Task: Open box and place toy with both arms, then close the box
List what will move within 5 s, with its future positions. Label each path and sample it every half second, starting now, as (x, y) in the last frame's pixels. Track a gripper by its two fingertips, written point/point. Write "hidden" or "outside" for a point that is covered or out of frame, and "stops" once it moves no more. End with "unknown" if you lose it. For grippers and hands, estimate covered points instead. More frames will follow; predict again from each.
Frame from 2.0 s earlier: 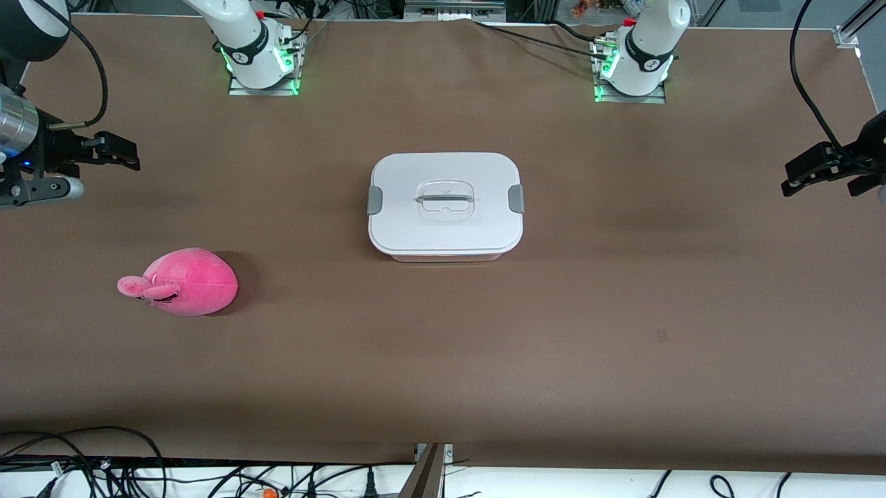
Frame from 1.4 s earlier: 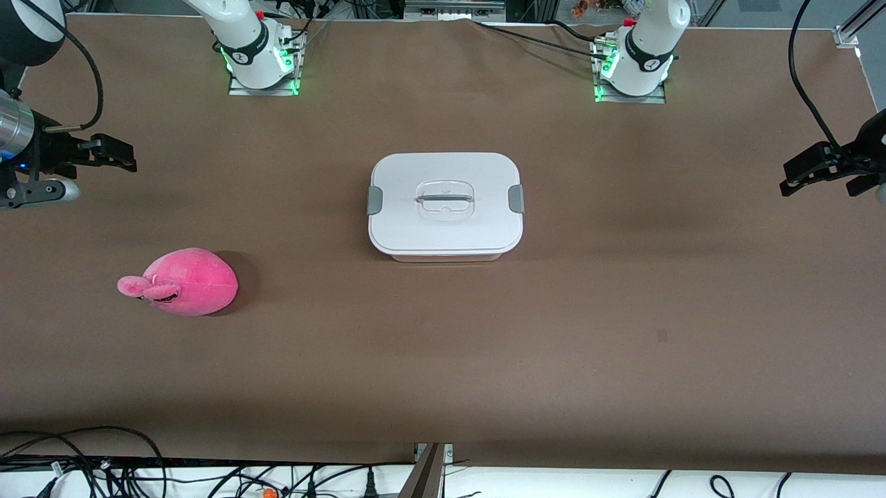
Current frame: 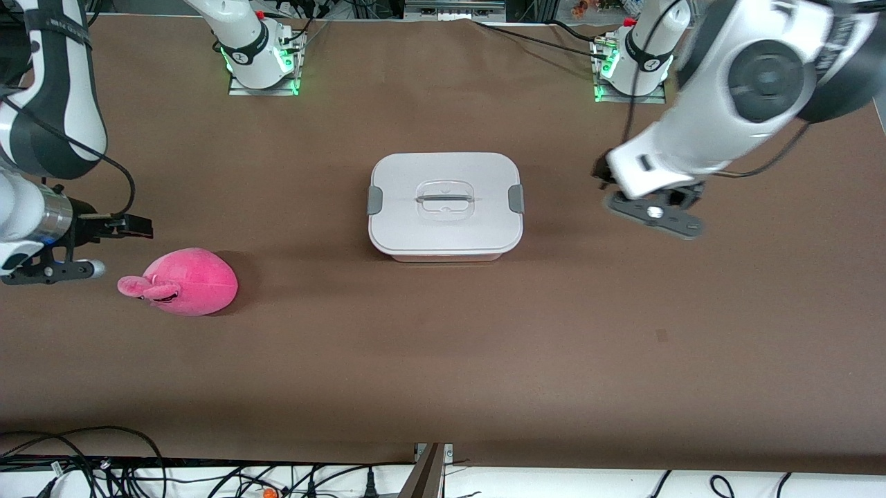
pink plush toy: (183, 282) (183, 282) (183, 282) (183, 282) (184, 283) (188, 285) (193, 286) (232, 269) (279, 248) (326, 227) (343, 217)
white box lid with grey clips: (446, 203) (446, 203) (446, 203) (446, 203) (446, 203) (447, 202) (453, 193) (522, 208) (607, 230) (693, 251) (712, 248)
robot's left gripper: (599, 183)/(649, 201) (496, 161)/(531, 187) (459, 162)/(480, 197) (453, 170)/(463, 207) (448, 182)/(454, 214) (448, 195)/(449, 200) (453, 184)/(453, 187) (482, 178)/(483, 181) (587, 221)/(589, 224) (708, 243)/(710, 246) (742, 237)/(745, 239)
robot's right gripper: (101, 238)/(149, 234) (113, 250)/(158, 252) (119, 259)/(162, 265) (128, 268)/(170, 273) (136, 276)/(177, 281) (159, 283)/(182, 285) (173, 286)/(176, 286) (170, 280)/(173, 278) (241, 253)/(244, 250) (324, 208)/(326, 205) (350, 187)/(351, 184)

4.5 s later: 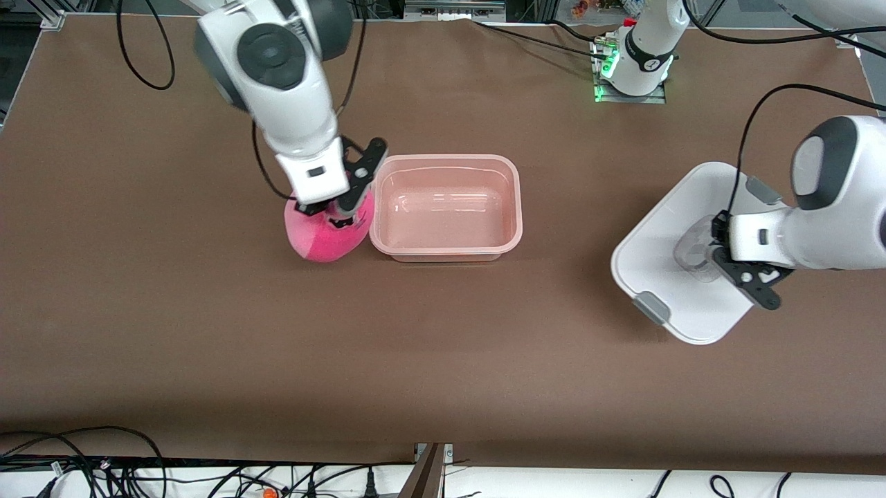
pink plush toy: (330, 225) (344, 217) (358, 208) (372, 200) (376, 197) (381, 196) (389, 197) (446, 213) stops
white box lid with grey clips: (699, 253) (713, 248) (726, 243) (737, 240) (730, 258) (732, 268) (735, 268) (734, 268) (683, 264) (593, 245) (481, 188)
robot's left gripper: (714, 243)/(716, 246) (743, 236)/(746, 238) (751, 230)/(754, 231) (745, 232)/(748, 234) (745, 252)/(747, 255) (746, 260)/(748, 263) (750, 260)/(752, 263) (752, 260)/(754, 263) (733, 260)/(735, 263) (600, 237)/(600, 241) (477, 173)/(477, 176)
robot's right gripper: (328, 205)/(330, 201) (351, 187)/(353, 183) (370, 184)/(371, 181) (382, 185)/(383, 182) (385, 184)/(387, 181) (395, 179)/(396, 177) (385, 187)/(404, 169) (342, 197)/(382, 173) (234, 217)/(286, 201) (140, 214)/(195, 208) (64, 195)/(125, 196)

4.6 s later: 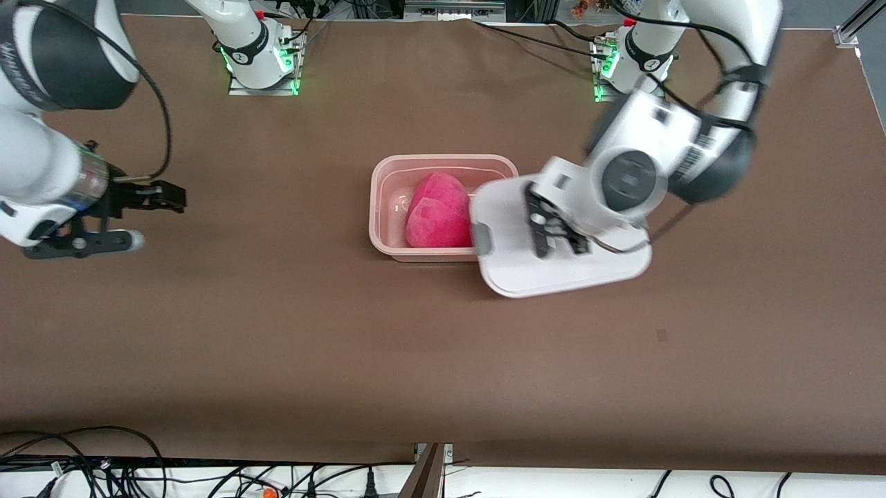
white box lid with grey clips: (559, 235) (466, 182) (451, 201) stops
robot's left gripper: (564, 222)/(564, 226) (467, 171)/(468, 174) (455, 191)/(456, 194) (453, 192)/(454, 195) (451, 194)/(451, 197) (449, 193)/(450, 196) (448, 192)/(448, 195) (449, 198)/(449, 201) (449, 199)/(449, 202) (448, 198)/(448, 201) (448, 190)/(448, 215)
robot's right gripper: (119, 212)/(175, 208) (56, 188)/(117, 188) (51, 165)/(110, 161) (63, 168)/(120, 164) (67, 171)/(123, 167) (67, 176)/(124, 172) stops

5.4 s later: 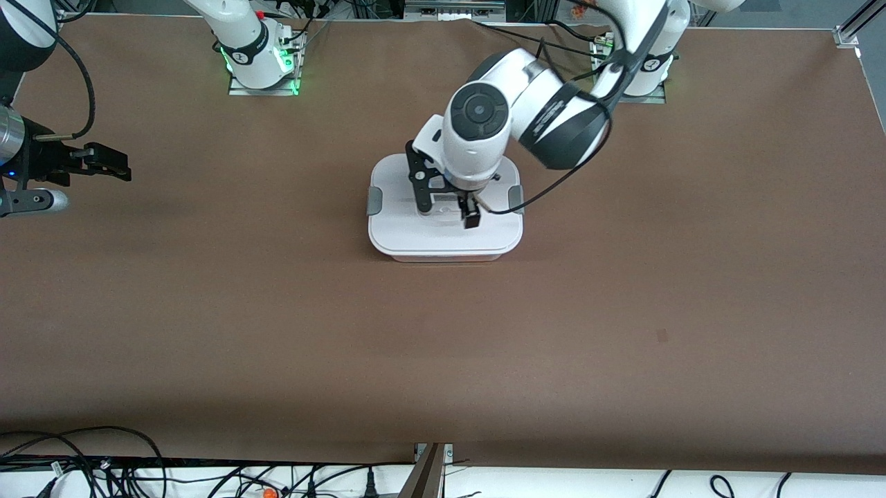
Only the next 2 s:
robot's left gripper: (458, 175)/(466, 217) (544, 176)/(574, 215) (646, 148)/(699, 170) (735, 140)/(796, 146) (755, 141)/(816, 141)

